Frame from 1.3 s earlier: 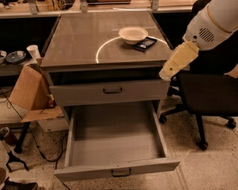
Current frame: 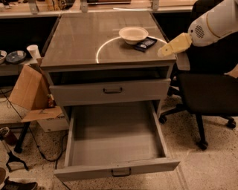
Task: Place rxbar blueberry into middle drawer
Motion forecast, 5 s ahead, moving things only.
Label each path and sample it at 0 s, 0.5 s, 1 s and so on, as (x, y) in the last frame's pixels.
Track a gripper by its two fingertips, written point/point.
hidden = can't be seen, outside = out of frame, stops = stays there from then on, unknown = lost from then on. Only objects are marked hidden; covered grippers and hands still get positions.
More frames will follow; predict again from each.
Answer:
robot gripper with yellow fingers: (160, 54)/(170, 47) (161, 50)/(171, 45) (162, 46)/(172, 42) (146, 47)/(158, 42) (130, 49)/(144, 42) (130, 48)/(144, 41) (130, 48)/(144, 42) (130, 45)/(143, 40) (134, 44)/(145, 39) (136, 45)/(147, 39) (136, 47)/(148, 41)

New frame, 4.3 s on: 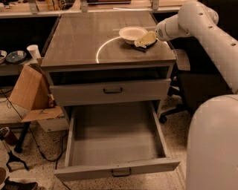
dark blue rxbar blueberry: (145, 44) (145, 44) (145, 44) (145, 44) (145, 44) (145, 44) (144, 45) (144, 45) (148, 46) (153, 48) (158, 50)
robot gripper with yellow fingers: (136, 44)/(147, 39) (136, 46)/(147, 40) (136, 49)/(148, 42) (133, 48)/(146, 41) (130, 47)/(143, 40) (129, 48)/(141, 41) (131, 47)/(139, 41) (136, 45)/(138, 43) (140, 46)/(142, 44) (144, 48)/(145, 45) (149, 49)/(150, 47)

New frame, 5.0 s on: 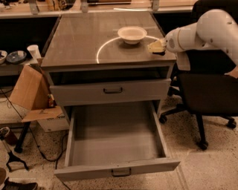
dark blue rxbar blueberry: (158, 50) (162, 57) (163, 67) (164, 87) (163, 99) (158, 107) (148, 114) (132, 130) (116, 146) (108, 151) (101, 155)
robot gripper with yellow fingers: (149, 49)/(150, 47) (152, 57)/(153, 54) (152, 67)/(154, 65) (154, 87)/(155, 85) (153, 99)/(154, 97) (148, 107)/(150, 104) (139, 114)/(140, 112) (123, 131)/(125, 128) (108, 147)/(109, 144) (100, 151)/(103, 148) (93, 152)/(103, 147)

